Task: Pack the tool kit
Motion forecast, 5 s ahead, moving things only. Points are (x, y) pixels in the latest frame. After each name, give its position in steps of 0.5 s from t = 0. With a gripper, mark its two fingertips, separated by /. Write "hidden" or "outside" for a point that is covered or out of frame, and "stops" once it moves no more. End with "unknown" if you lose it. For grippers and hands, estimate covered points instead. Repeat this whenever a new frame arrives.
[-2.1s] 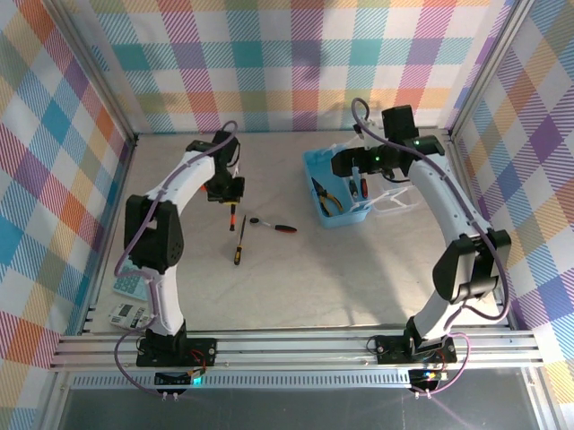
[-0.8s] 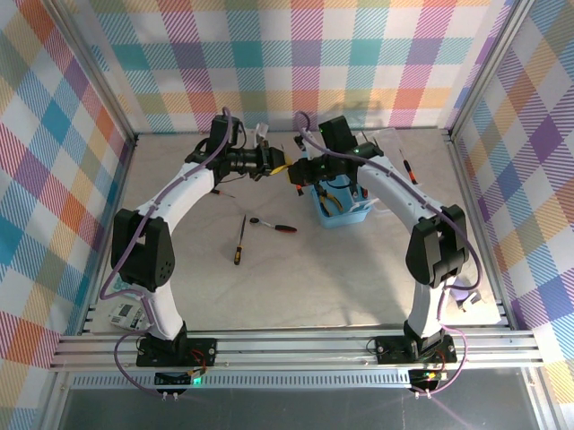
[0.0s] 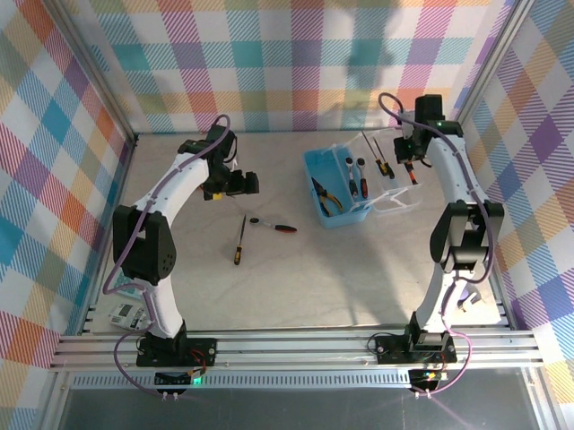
ratchet wrench with red and black handle: (274, 226) (274, 226) (274, 226) (274, 226) (273, 227) (269, 226) (265, 224) (257, 225) (258, 219) (278, 187) (292, 181)
robot's left gripper: (221, 196)/(251, 193) (220, 200)/(250, 197) (220, 201)/(250, 197) (248, 223)/(269, 206) (258, 223)/(274, 209) (252, 220)/(267, 211) (247, 219)/(259, 215) (247, 217)/(250, 216) (244, 214)/(247, 213) (280, 170)/(282, 169) (293, 168)/(295, 167)
robot's right gripper: (403, 153)/(404, 153) (400, 159)/(403, 158) (396, 161)/(407, 158) (370, 157)/(399, 145) (363, 169)/(391, 158) (361, 168)/(388, 157) (361, 168)/(388, 157) (361, 168)/(389, 158) (351, 170)/(378, 157) (301, 185)/(322, 177) (284, 179)/(297, 177)

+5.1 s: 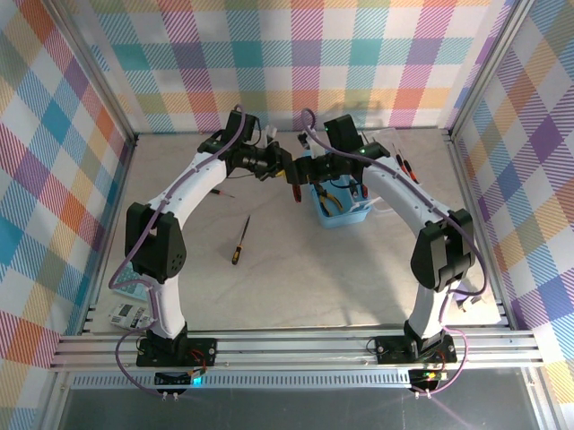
ratchet wrench with red and black handle: (295, 180) (299, 181) (300, 178) (321, 175) (343, 173) (348, 169) (352, 171) (355, 171) stops
robot's left gripper: (293, 168)/(295, 167) (293, 167)/(295, 165) (295, 165)/(297, 164) (296, 165)/(297, 163) (242, 172)/(266, 158) (226, 191)/(251, 178) stops
robot's right gripper: (284, 178)/(294, 176) (293, 177)/(294, 177) (281, 182)/(294, 180) (290, 183)/(292, 183) (320, 174)/(324, 174) (339, 165)/(343, 165) (343, 171)/(347, 171) (349, 172)/(353, 172) (346, 173)/(350, 173) (346, 174)/(350, 174) (354, 174)/(358, 174)

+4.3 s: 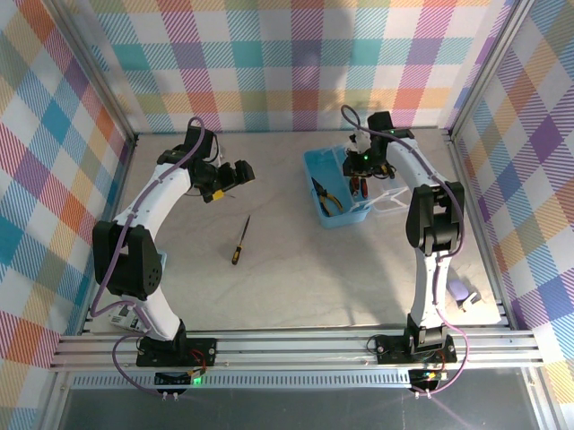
yellow and black screwdriver: (240, 242) (240, 242) (240, 242) (240, 242) (240, 242) (240, 242) (240, 242) (242, 235) (245, 227) (270, 202) (296, 178)
robot's left gripper: (224, 193)/(250, 180) (224, 194)/(250, 180) (224, 194)/(250, 180) (224, 194)/(250, 180) (224, 193)/(250, 180) (221, 195)/(248, 184) (228, 239)/(255, 238) (230, 263)/(240, 263) (244, 245)/(245, 245) (300, 194)/(301, 194) (313, 193)/(314, 193)
robot's right gripper: (345, 174)/(349, 174) (351, 173)/(355, 173) (354, 173)/(358, 172) (353, 173)/(358, 172) (344, 172)/(353, 170) (332, 171)/(360, 164) (332, 167)/(360, 161) (331, 176)/(359, 171) (333, 171)/(361, 168) (322, 150)/(343, 155) (310, 145)/(323, 149)

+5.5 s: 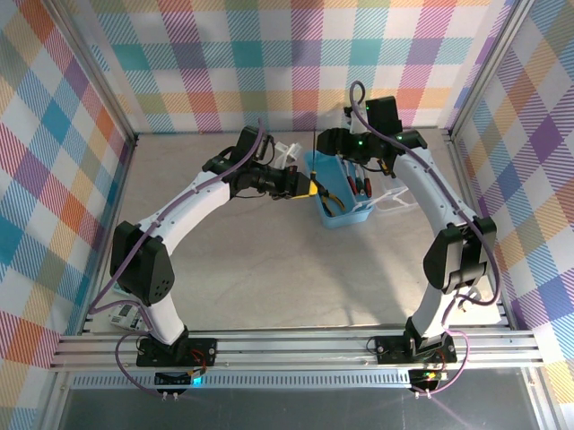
yellow and black screwdriver: (314, 161) (315, 161) (316, 163) (348, 148) (374, 136) (376, 142) (376, 148) (374, 154) stops
robot's left gripper: (314, 193)/(315, 193) (314, 194)/(315, 194) (314, 195)/(315, 194) (304, 196)/(320, 193) (256, 186)/(278, 178) (256, 192)/(279, 184) (256, 192)/(279, 184) (247, 193)/(272, 184) (205, 200)/(229, 187) (205, 188)/(222, 178) (206, 190)/(211, 188)
robot's right gripper: (317, 146)/(333, 151) (322, 146)/(340, 148) (309, 162)/(317, 163) (324, 155)/(324, 155) (371, 129)/(372, 128) (375, 132)/(375, 132) (374, 143)/(374, 143) (370, 153)/(382, 150) (352, 153)/(380, 143) (349, 164)/(376, 156) (348, 164)/(375, 156)

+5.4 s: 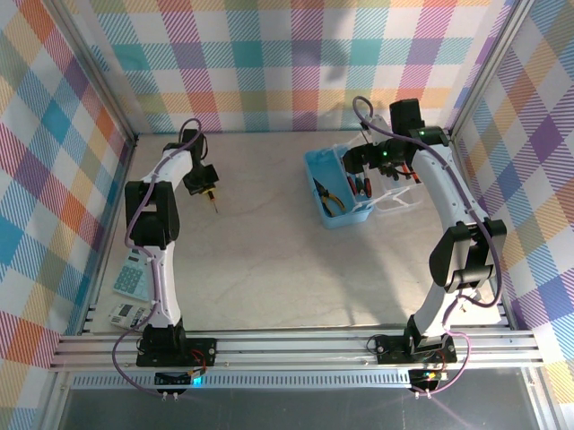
orange and black precision screwdriver: (210, 193) (257, 183) (294, 167) (296, 165) (342, 150) (381, 148) (394, 159) stops
robot's left gripper: (210, 191)/(211, 190) (265, 165)/(265, 165) (294, 159)/(295, 159) (296, 159)/(296, 159) (270, 164)/(285, 151) (230, 184)/(253, 171) (229, 190)/(253, 177) stops
robot's right gripper: (347, 164)/(374, 156) (327, 164)/(349, 160) (297, 175)/(310, 172) (288, 174)/(293, 173) (324, 162)/(325, 162) (396, 153)/(397, 153) (400, 161)/(402, 161) (395, 163)/(404, 160) (386, 161)/(403, 156) (384, 154)/(390, 154) (383, 155)/(383, 155)

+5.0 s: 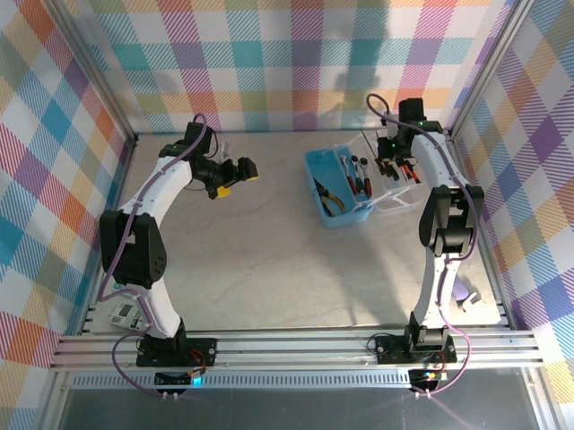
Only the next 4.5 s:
robot's left gripper: (232, 191)/(256, 178) (232, 191)/(256, 178) (232, 193)/(256, 180) (232, 194)/(256, 181) (232, 194)/(256, 181) (260, 191)/(286, 184) (291, 201)/(315, 195) stops
robot's right gripper: (383, 155)/(383, 155) (384, 165)/(384, 165) (382, 142)/(383, 142) (373, 153)/(373, 153) (377, 161)/(377, 161) (381, 158)/(412, 162) (411, 202)/(437, 223) (419, 209)/(432, 228) (418, 198)/(429, 215) (414, 202)/(418, 208)

